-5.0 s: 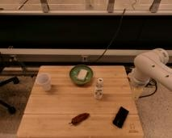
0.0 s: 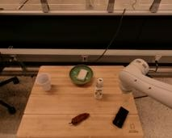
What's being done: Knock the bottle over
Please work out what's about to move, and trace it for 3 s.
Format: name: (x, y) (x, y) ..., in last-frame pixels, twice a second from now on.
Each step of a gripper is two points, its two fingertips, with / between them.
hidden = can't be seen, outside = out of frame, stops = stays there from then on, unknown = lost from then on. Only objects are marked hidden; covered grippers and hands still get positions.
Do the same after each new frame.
white plastic bottle: (99, 89) (99, 89) (99, 89) (99, 89) (99, 89) (97, 91) (90, 102)
dark red chili pepper: (80, 119) (80, 119) (80, 119) (80, 119) (80, 119) (80, 119) (77, 125)
robot's right gripper: (122, 101)/(117, 82) (121, 100)/(115, 82) (119, 99)/(113, 81) (114, 99)/(107, 82) (109, 100)/(101, 84) (107, 103)/(98, 86) (102, 108)/(92, 91)

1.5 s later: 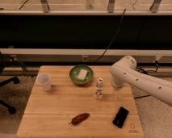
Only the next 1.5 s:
white plastic bottle: (99, 89) (99, 89) (97, 91) (90, 102)
dark red chili pepper: (80, 119) (80, 119) (80, 119) (77, 125)
robot's right gripper: (114, 99)/(107, 82) (109, 100)/(101, 84) (107, 103)/(98, 86) (102, 108)/(92, 91)

